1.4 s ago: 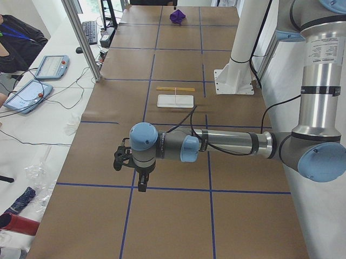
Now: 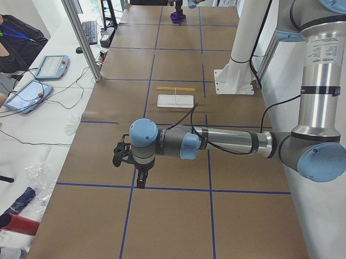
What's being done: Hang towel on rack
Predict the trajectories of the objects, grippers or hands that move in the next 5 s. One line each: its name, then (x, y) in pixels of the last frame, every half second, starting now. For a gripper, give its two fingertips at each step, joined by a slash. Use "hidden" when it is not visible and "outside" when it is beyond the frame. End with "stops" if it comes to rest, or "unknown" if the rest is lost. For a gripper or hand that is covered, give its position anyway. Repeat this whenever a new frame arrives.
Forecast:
purple towel: (177, 17) (177, 17) (172, 13) (167, 7) (159, 6) (148, 10) (144, 18) (150, 26) (158, 33) (166, 39) (169, 42)
robot's left gripper: (142, 184)/(147, 164) (142, 184)/(146, 164) (142, 184)/(146, 164) (141, 183)/(145, 163) (130, 172)/(137, 153) (115, 155)/(125, 138) (117, 135)/(124, 118) (123, 114)/(125, 96) (132, 88)/(131, 71) (148, 70)/(144, 55) (157, 62)/(152, 47)
robot's right gripper: (180, 21)/(178, 16) (181, 21)/(178, 17) (178, 21)/(178, 20) (174, 16)/(173, 16) (161, 4)/(161, 3) (148, 6)/(147, 5) (145, 21)/(145, 21) (152, 30)/(151, 30) (162, 39)/(161, 38) (169, 45)/(168, 44) (171, 46)/(170, 45)

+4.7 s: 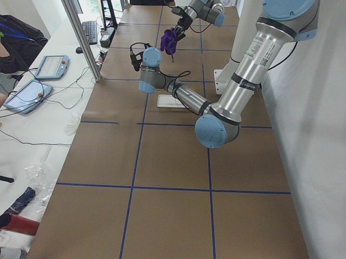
purple towel: (169, 42) (170, 42) (171, 42) (171, 42) (171, 42) (171, 42) (167, 54) (167, 58) (167, 59) (169, 54) (172, 55)
robot's left gripper: (151, 67)/(147, 52) (160, 60)/(155, 45) (165, 54)/(160, 40) (166, 52)/(161, 39) (165, 47)/(164, 43) (165, 45)/(165, 44) (165, 45)/(164, 45) (164, 45)/(164, 45) (165, 39)/(165, 38) (165, 27)/(165, 27) (167, 22)/(167, 22)
robot's right gripper: (170, 45)/(169, 45) (171, 46)/(170, 45) (172, 46)/(170, 45) (171, 45)/(170, 45) (171, 45)/(170, 45) (172, 45)/(171, 45) (176, 43)/(170, 41) (185, 34)/(177, 32) (183, 22)/(176, 20) (171, 12)/(166, 8) (172, 9)/(168, 3)

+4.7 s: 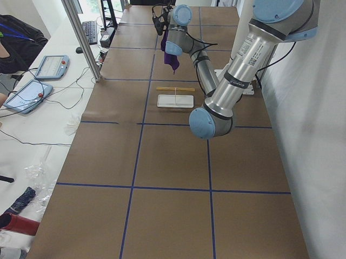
purple towel: (170, 51) (174, 57) (177, 64) (180, 70) (177, 80) (173, 88) (171, 94) (172, 96) stops
robot's left gripper: (166, 24)/(166, 24) (169, 25)/(169, 24) (175, 41)/(175, 41) (177, 54)/(177, 54) (172, 67)/(172, 67) (168, 88)/(168, 87) (169, 103)/(167, 101) (171, 103)/(166, 96) (159, 100)/(158, 94) (144, 105)/(149, 99) (128, 122)/(137, 113)
robot's right gripper: (170, 11)/(165, 6) (173, 9)/(170, 3) stops

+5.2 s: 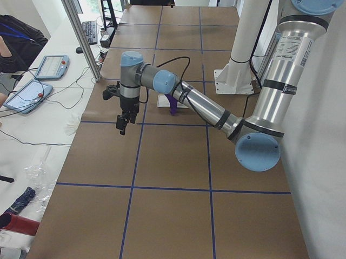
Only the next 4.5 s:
robot's left gripper: (123, 138)/(132, 127) (132, 172)/(141, 155) (148, 189)/(155, 171) (156, 195)/(160, 175) (155, 194)/(157, 174) (154, 196)/(154, 175) (153, 196)/(153, 176) (152, 189)/(153, 170) stops

